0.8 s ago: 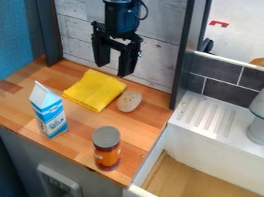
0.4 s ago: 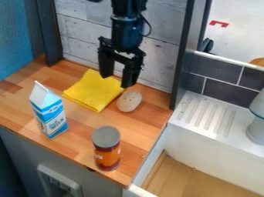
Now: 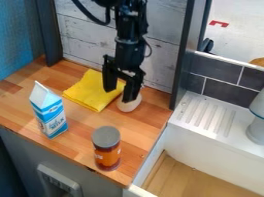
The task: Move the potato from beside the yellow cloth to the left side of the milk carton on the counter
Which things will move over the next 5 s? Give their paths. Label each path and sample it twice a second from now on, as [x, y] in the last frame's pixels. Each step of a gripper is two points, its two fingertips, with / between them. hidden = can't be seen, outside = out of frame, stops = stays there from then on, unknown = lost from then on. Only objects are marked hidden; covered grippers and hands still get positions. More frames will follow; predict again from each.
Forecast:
beige toy potato: [129, 101] [130, 101] [132, 100] [126, 92] [104, 73] [48, 56] [21, 71] [14, 94] [14, 101] [15, 104] [15, 105]
black robot gripper: [111, 90]/[128, 101] [115, 98]/[131, 107] [119, 102]/[132, 108] [114, 96]/[125, 100] [92, 77]/[102, 81] [33, 60]/[45, 64] [7, 77]/[19, 80] [1, 99]/[12, 102] [1, 81]/[17, 85] [3, 53]/[22, 59] [3, 36]/[26, 44]

